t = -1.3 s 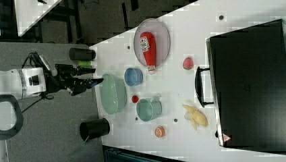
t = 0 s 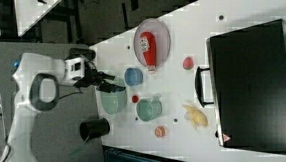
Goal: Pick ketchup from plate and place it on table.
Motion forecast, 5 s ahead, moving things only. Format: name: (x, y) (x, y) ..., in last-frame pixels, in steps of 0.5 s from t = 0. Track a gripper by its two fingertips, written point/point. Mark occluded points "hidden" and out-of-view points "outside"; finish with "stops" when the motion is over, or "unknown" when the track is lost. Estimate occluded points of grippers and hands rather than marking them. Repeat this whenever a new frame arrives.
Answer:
red ketchup bottle: (149, 51) (149, 51) (149, 51) (149, 51) (149, 50) (147, 48) (142, 47) (126, 47) (138, 67) (149, 79) (160, 87)
black robot gripper: (125, 89)/(115, 78) (138, 78)/(130, 70) (151, 67)/(145, 63) (157, 58)/(151, 56) (157, 51)/(152, 50) (155, 49)/(150, 48) (149, 47)/(145, 46) (134, 47)/(129, 47) (144, 70)/(140, 68) (154, 83)/(150, 81) (164, 92)/(159, 89)

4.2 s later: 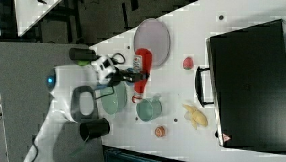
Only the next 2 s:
red ketchup bottle: (142, 73) (153, 81) (164, 89) (174, 96) (174, 96)
black robot gripper: (147, 77)/(143, 75) (157, 86)/(153, 83) (167, 94)/(162, 92) (171, 101)/(165, 97) (130, 89)/(120, 77)

